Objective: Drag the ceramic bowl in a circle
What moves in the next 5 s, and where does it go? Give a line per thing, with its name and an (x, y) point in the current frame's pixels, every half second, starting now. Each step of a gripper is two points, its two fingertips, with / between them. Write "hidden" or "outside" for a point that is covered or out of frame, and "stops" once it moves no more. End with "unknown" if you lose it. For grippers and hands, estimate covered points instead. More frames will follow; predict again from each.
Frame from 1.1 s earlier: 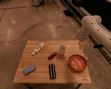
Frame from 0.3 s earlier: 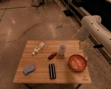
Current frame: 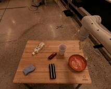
red-brown ceramic bowl: (78, 63) (78, 63) (78, 63) (78, 63) (78, 63) (78, 63) (78, 63) (77, 62) (78, 61) (82, 61) (77, 65)
robot's right gripper: (78, 48)/(71, 38) (78, 48)/(71, 38) (79, 49)/(72, 39) (81, 56)/(74, 46) (82, 64)/(75, 53) (83, 70)/(76, 59) (83, 72)/(76, 62) (82, 70)/(78, 64) (84, 65)/(83, 65) (88, 67)/(88, 66) (83, 72)/(82, 71)

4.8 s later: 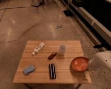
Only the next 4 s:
red-brown ceramic bowl: (80, 64) (73, 67) (68, 65) (71, 61) (74, 57) (81, 59) (81, 68) (73, 69) (68, 64)
robot's right gripper: (86, 70)/(85, 69) (78, 71)/(78, 71) (74, 67)/(74, 67) (75, 62)/(74, 62) (81, 61)/(80, 60) (89, 64)/(88, 64) (89, 71)/(88, 71) (79, 71)/(78, 71) (76, 67)/(71, 64)

